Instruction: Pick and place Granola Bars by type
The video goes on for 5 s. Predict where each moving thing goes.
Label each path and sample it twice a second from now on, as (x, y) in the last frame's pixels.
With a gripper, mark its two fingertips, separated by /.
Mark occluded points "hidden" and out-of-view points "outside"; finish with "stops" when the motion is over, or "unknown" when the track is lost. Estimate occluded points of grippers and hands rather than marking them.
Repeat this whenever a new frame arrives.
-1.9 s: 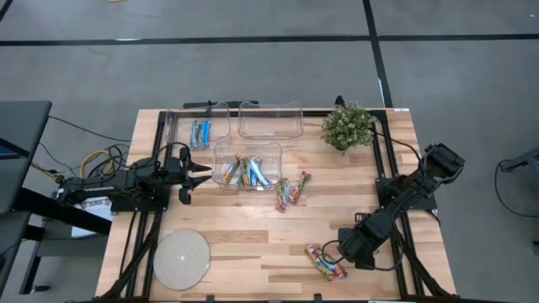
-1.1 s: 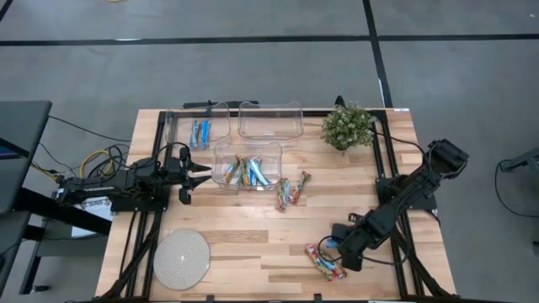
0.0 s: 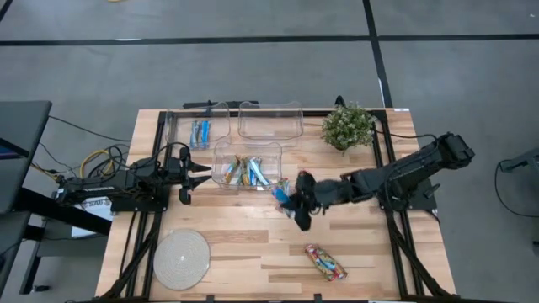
blue granola bar: (285, 201) (268, 167) (255, 150) (253, 144) (253, 143) (252, 140) (250, 143) (250, 147) (251, 149) (252, 151) (253, 153)
robot's left gripper: (212, 169)/(212, 176) (212, 169)/(212, 176) (212, 169)/(212, 176) (212, 169)/(212, 176) (211, 168)/(210, 171) (203, 154)/(200, 156) (215, 153)/(214, 157) (237, 140)/(237, 146) (248, 143)/(246, 148) (252, 147)/(251, 153) (253, 149)/(252, 155)
robot's right gripper: (281, 206)/(282, 202) (264, 172)/(265, 169) (247, 152)/(248, 148) (247, 149)/(249, 146) (247, 147)/(248, 144) (245, 146)/(246, 143) (243, 151)/(245, 148) (243, 156)/(245, 153) stops

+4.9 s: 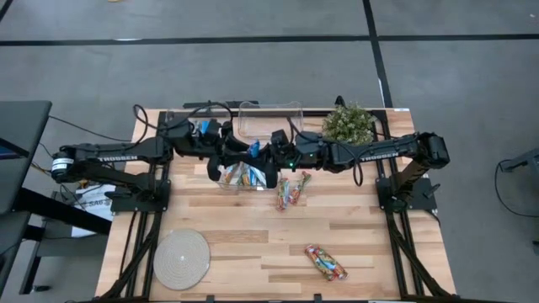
blue granola bar: (253, 153) (253, 154) (254, 154) (254, 153) (248, 146) (219, 126) (185, 110) (189, 112) (191, 119) (193, 127) (194, 132)
robot's left gripper: (253, 147)/(251, 153) (253, 150)/(252, 156) (254, 153)/(254, 153) (254, 153)/(254, 153) (253, 149)/(253, 149) (222, 122)/(222, 122) (183, 105)/(183, 105) (191, 108)/(191, 108) (194, 110)/(194, 110) (197, 119)/(197, 119) (195, 121)/(196, 121)
robot's right gripper: (243, 159)/(244, 156) (243, 159)/(244, 156) (243, 159)/(244, 156) (243, 161)/(245, 155) (244, 165)/(248, 153) (247, 170)/(253, 157) stops

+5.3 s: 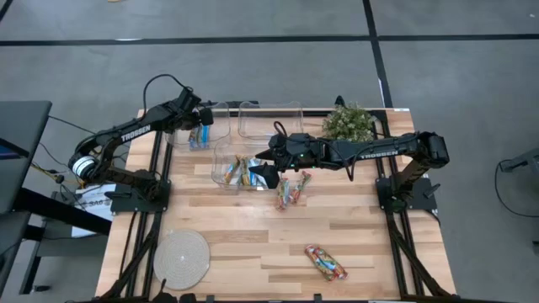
robot's left gripper: (195, 121)/(196, 121) (196, 122)/(198, 121) (196, 122)/(199, 121) (195, 122)/(199, 121) (201, 114)/(205, 114) (205, 110)/(208, 111) (199, 118)/(201, 121) (208, 148)/(208, 152) (207, 160)/(207, 164) (205, 164)/(205, 168) (211, 171)/(210, 175)
robot's right gripper: (249, 169)/(255, 157) (249, 169)/(255, 157) (249, 169)/(255, 157) (249, 169)/(255, 157) (249, 169)/(255, 157) (249, 169)/(255, 157) (249, 169)/(255, 157) (251, 171)/(257, 159) (252, 172)/(259, 161) (256, 177)/(262, 166) (258, 178)/(265, 167)

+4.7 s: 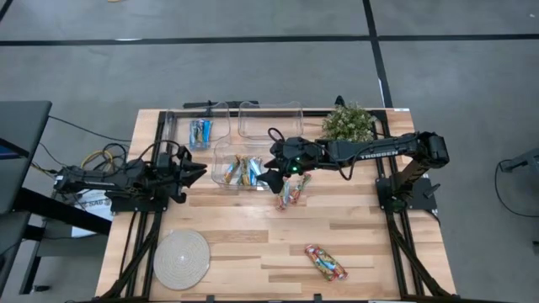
robot's left gripper: (206, 166)/(206, 170) (212, 176)/(212, 180) (214, 186)/(213, 189) stops
robot's right gripper: (257, 178)/(264, 167) (262, 181)/(269, 170) (267, 190)/(274, 179) (281, 198)/(289, 187) (300, 218)/(310, 206) (314, 248)/(323, 234) (331, 261)/(341, 247) (325, 275)/(333, 260) (317, 279)/(325, 263) (317, 278)/(325, 264) (314, 277)/(320, 266)

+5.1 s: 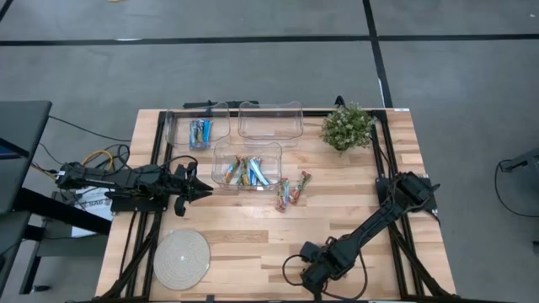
red multicolored granola bar: hidden (312, 265) (303, 266) (295, 268) (296, 267) (287, 266) (265, 257) (246, 220) (244, 162) (250, 123) (264, 113)
robot's right gripper: (315, 275)/(321, 264) (312, 268)/(314, 263) (298, 269)/(300, 266) (296, 271)/(297, 267) (298, 268)/(298, 267) (291, 269)/(291, 269) (265, 268)/(265, 268) (247, 223)/(247, 223) (246, 164)/(246, 164) (251, 124)/(251, 124) (263, 113)/(263, 113)

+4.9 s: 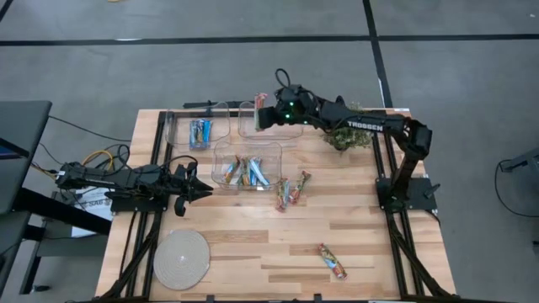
red multicolored granola bar: (259, 112) (284, 117) (291, 117) (290, 123) stops
robot's right gripper: (259, 113)/(259, 113) (284, 117)/(284, 117) (291, 117)/(291, 117) (288, 122)/(288, 122) (288, 120)/(288, 120) (288, 121)/(290, 121) (287, 120)/(291, 119) (276, 120)/(280, 119) (272, 125)/(275, 125) (264, 134)/(267, 133) (265, 178)/(266, 175)

